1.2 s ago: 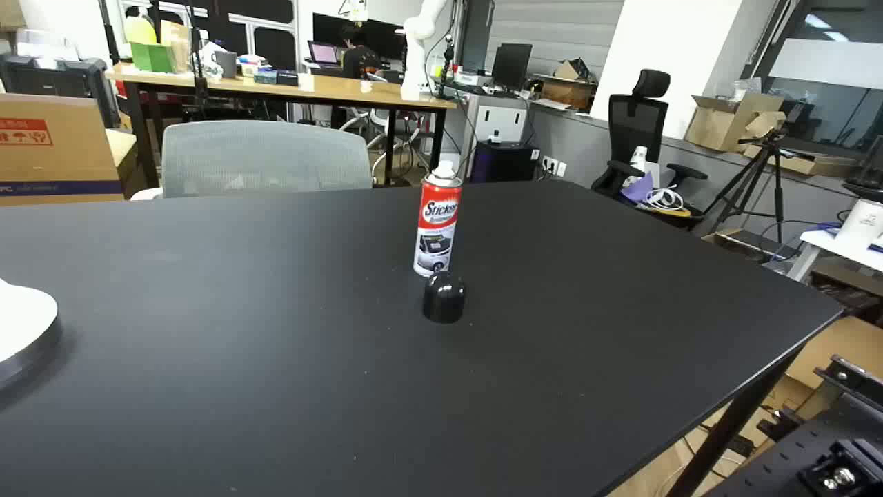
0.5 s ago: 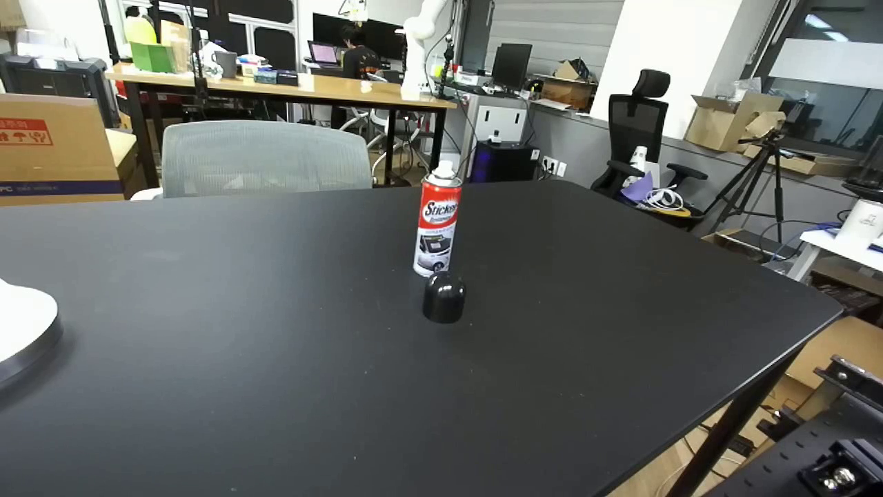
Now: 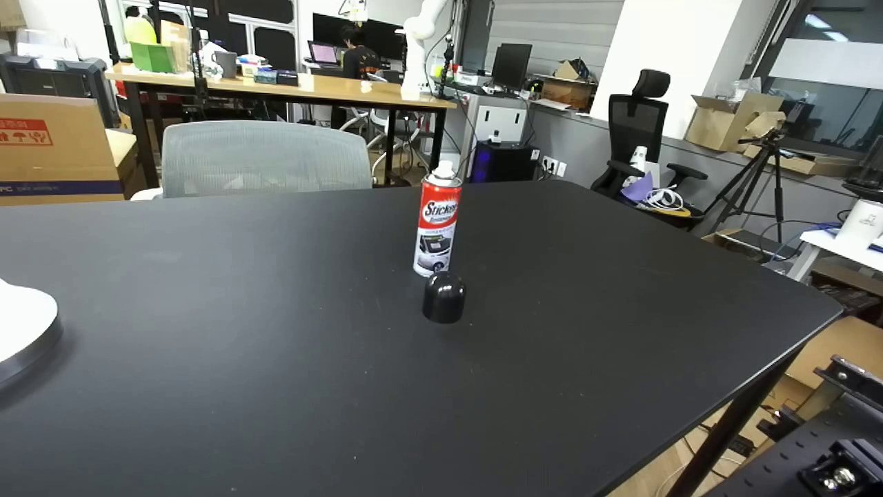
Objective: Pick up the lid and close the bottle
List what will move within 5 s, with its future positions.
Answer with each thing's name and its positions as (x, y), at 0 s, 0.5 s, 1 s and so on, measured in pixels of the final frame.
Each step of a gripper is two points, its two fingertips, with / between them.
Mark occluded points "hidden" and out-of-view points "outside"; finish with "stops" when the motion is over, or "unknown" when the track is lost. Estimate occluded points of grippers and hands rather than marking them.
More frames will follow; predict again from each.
black plastic lid: (444, 297) (444, 297) (444, 297) (444, 297) (444, 297) (444, 297) (444, 297) (443, 297) (433, 280) (428, 220) (432, 161)
gripper: outside (500, 35)/(419, 22) (482, 119)/(407, 118) (487, 143)/(416, 147) (493, 207)/(435, 225) (480, 249)/(424, 269) (478, 276)/(424, 298) (470, 290)/(428, 306) (455, 280)/(423, 292) (444, 213)/(410, 223) (454, 158)/(419, 159)

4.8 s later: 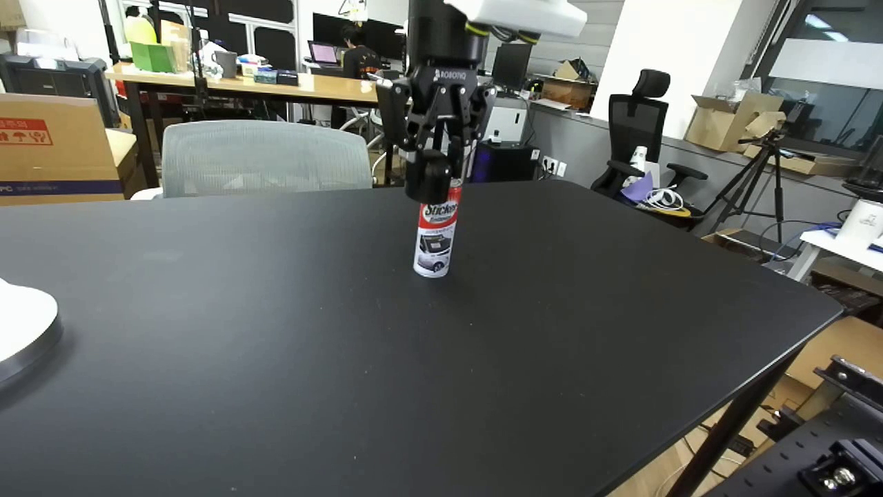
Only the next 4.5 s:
black plastic lid: (428, 177) (439, 140) (446, 120) (451, 138) (449, 147) (444, 148) (445, 151) (445, 155) (443, 160) (441, 162)
gripper: (450, 175)/(415, 181) (465, 142)/(431, 139) (469, 126)/(435, 122) (475, 143)/(444, 143) (468, 147)/(437, 148) (462, 147)/(431, 148) (462, 151)/(431, 154) (467, 158)/(435, 162) (462, 160)/(430, 164) (467, 163)/(423, 166)

